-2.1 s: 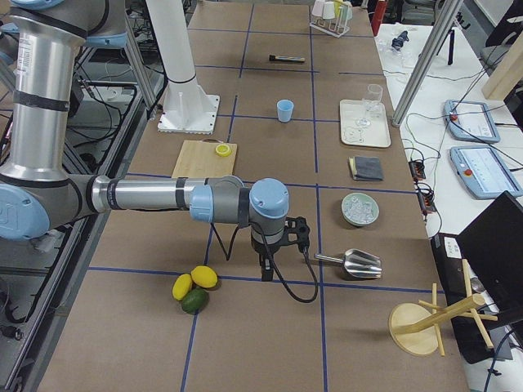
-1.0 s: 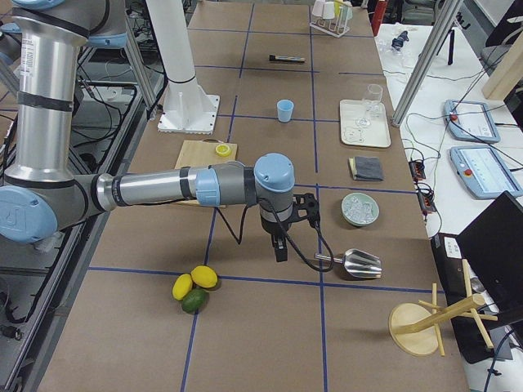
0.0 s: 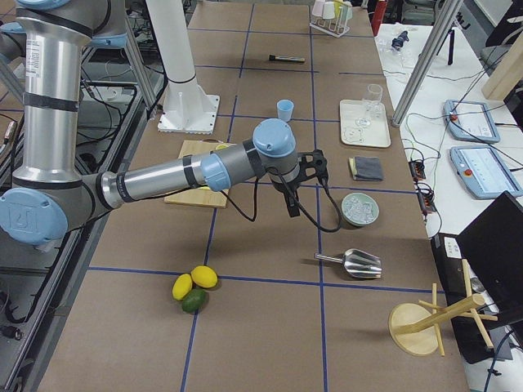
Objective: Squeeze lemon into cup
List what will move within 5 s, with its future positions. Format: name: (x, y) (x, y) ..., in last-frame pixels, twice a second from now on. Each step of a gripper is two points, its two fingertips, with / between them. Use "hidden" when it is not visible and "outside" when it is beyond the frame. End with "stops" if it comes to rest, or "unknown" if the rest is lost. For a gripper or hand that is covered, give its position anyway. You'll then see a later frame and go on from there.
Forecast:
left gripper: (294, 216)/(293, 210) (282, 186)/(281, 181) (269, 164)/(268, 159) (252, 159)/(252, 153) (236, 154)/(235, 148) (226, 153)/(225, 146) (225, 156)/(224, 149) stops

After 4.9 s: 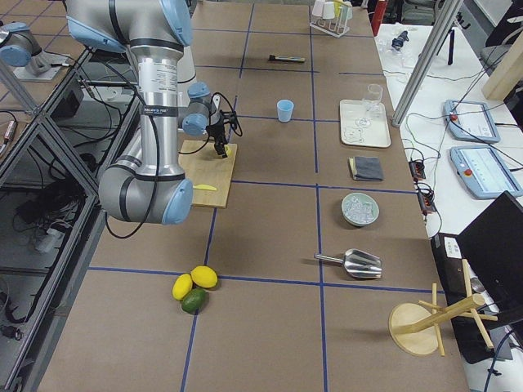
yellow lemon slice: (225, 149) (225, 150) (225, 150) (224, 150) (224, 149) (225, 145) (233, 135) (243, 123) (255, 110) (268, 96) (279, 95)
left gripper: (224, 158)/(224, 150) (224, 157)/(224, 150) (224, 157)/(224, 151) (224, 156)/(224, 151) (224, 155)/(224, 152) (225, 150)/(225, 147) (233, 140)/(233, 137) (242, 129)/(242, 126) (254, 115)/(254, 112) (268, 102)/(268, 99) (279, 100)/(279, 97)

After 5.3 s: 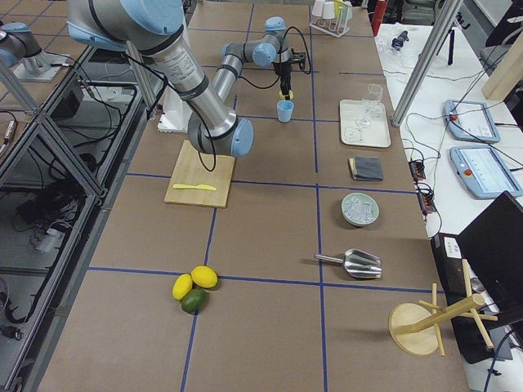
yellow lemon slice: (286, 95) (285, 100) (285, 104) (285, 108) stops
left gripper: (286, 100)/(286, 96) (285, 105)/(285, 102) (284, 107)/(284, 103) (283, 108)/(283, 102) (290, 114)/(290, 108) (297, 129)/(297, 124) (295, 195)/(295, 188) (293, 260)/(293, 252) (282, 281)/(282, 272) (271, 294)/(271, 285) (269, 296)/(269, 287)
right gripper: outside outside outside outside outside outside outside (302, 25)/(302, 19) (302, 39)/(302, 32) (302, 55)/(302, 48) (301, 59)/(301, 52)

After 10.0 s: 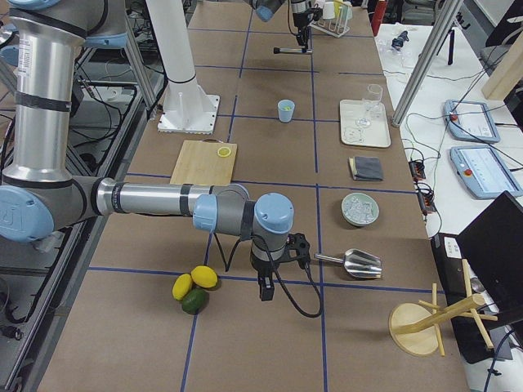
metal muddler with black tip: (293, 51) (296, 46) (299, 42) (299, 49) (297, 61) (295, 73) (294, 79) (293, 84) (293, 90) (305, 122) (308, 140)
left gripper: (266, 301)/(266, 292) (265, 303)/(265, 294) (264, 306)/(264, 297) (263, 307)/(264, 298) (262, 309)/(263, 300) (262, 310)/(262, 301) stops
right gripper: (304, 52)/(304, 49) (307, 43)/(306, 40) (309, 34)/(308, 31) (307, 39)/(305, 36) (302, 50)/(302, 46) (298, 61)/(298, 57) (296, 67)/(296, 63) (295, 73)/(295, 69) (294, 78)/(294, 74) (293, 79)/(293, 68) (292, 75)/(292, 62)

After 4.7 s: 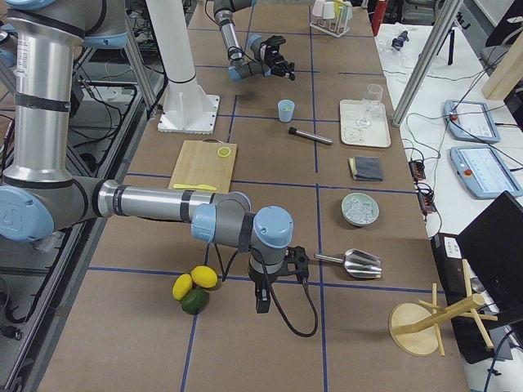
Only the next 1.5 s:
metal muddler with black tip: (311, 136) (308, 142) (307, 145) (306, 148)
right gripper: (293, 79)/(293, 65) (293, 75)/(295, 63) (295, 74)/(304, 67) (297, 73)/(311, 69)

